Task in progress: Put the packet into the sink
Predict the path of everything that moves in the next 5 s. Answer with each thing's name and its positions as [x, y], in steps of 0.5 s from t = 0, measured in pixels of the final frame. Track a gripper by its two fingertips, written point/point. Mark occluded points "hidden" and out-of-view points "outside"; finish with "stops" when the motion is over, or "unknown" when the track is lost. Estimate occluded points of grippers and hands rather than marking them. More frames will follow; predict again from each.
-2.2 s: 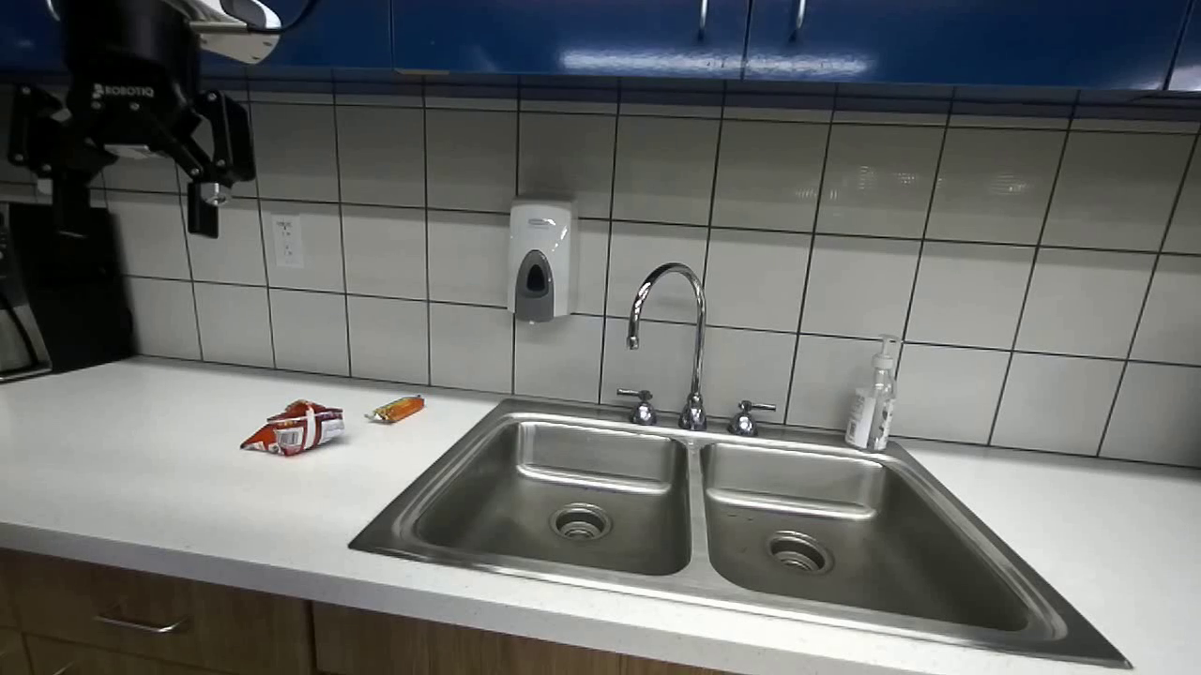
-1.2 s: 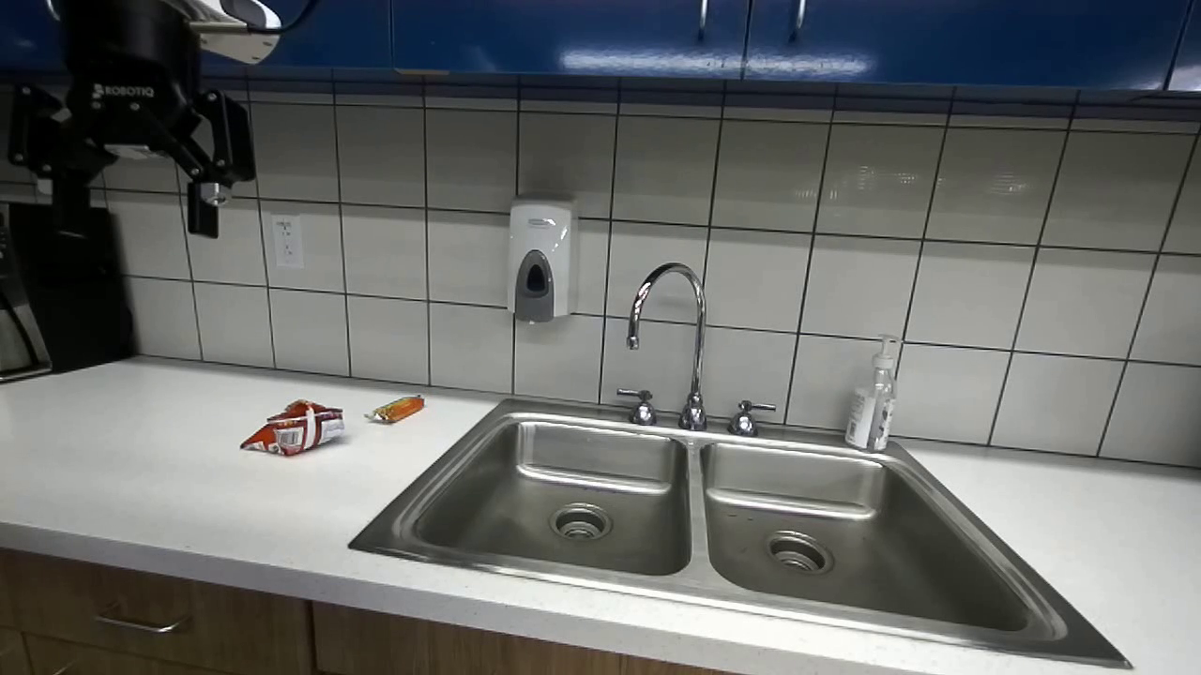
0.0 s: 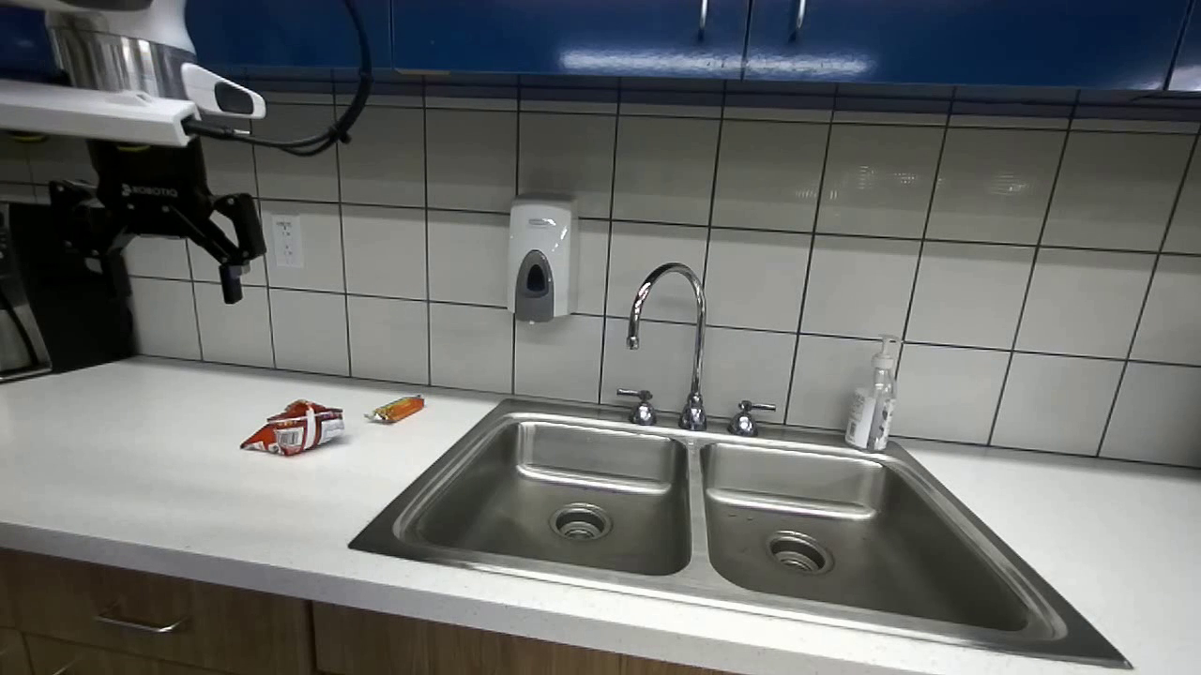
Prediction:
gripper: [234, 300]/[128, 298] [263, 335]/[169, 338] [298, 345]/[217, 347] [314, 352]/[240, 352] [320, 365]/[251, 364] [331, 382]/[266, 381] [339, 385]/[276, 387] [339, 394]/[276, 397] [333, 402]/[272, 404] [324, 410]/[279, 412] [309, 412]/[300, 412]

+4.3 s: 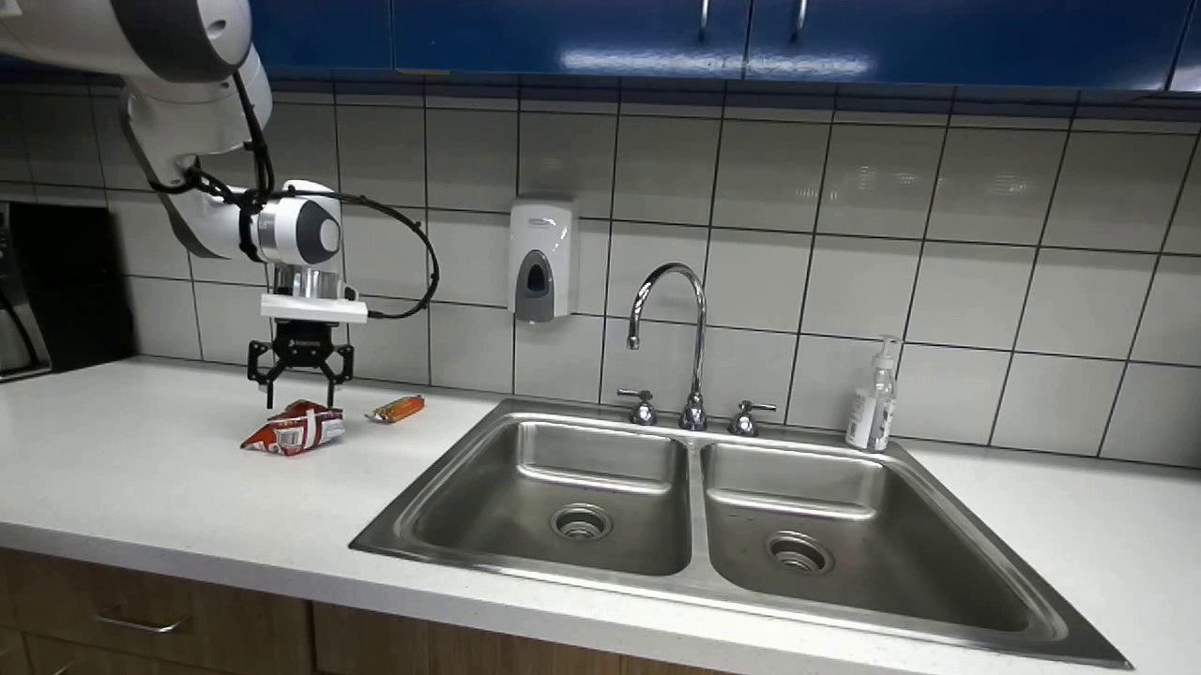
red snack packet: [295, 429] [291, 428] [295, 426] [305, 411] [318, 387] [344, 376] [385, 383] [425, 396] [462, 414] [488, 427] [508, 449]
gripper: [328, 406]/[272, 408] [314, 413]/[293, 414] [312, 410]/[311, 410] [323, 396]/[322, 396] [329, 368]/[328, 368] [357, 358]/[357, 358] [398, 365]/[398, 365] [443, 379]/[443, 379] [480, 399]/[479, 399] [505, 412]/[504, 412] [525, 434]/[524, 434]

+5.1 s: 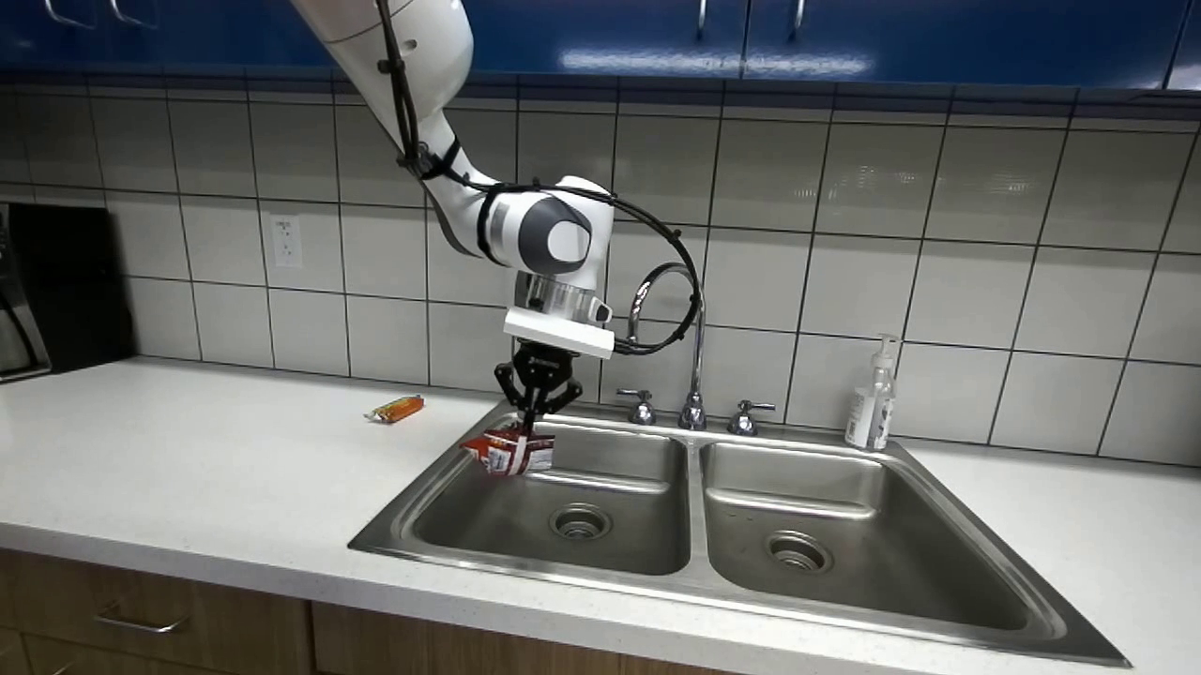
red snack packet: [510, 452] [511, 482] [515, 513] [524, 535] [527, 541] stops
gripper: [526, 437]/[525, 437] [527, 469]/[527, 469] [531, 498]/[530, 498] [539, 522]/[538, 522] [542, 532]/[541, 532] [547, 536]/[540, 534] [565, 529]/[525, 520] [579, 504]/[525, 493] [581, 468]/[525, 457] [554, 433]/[491, 421] [503, 400]/[430, 384]

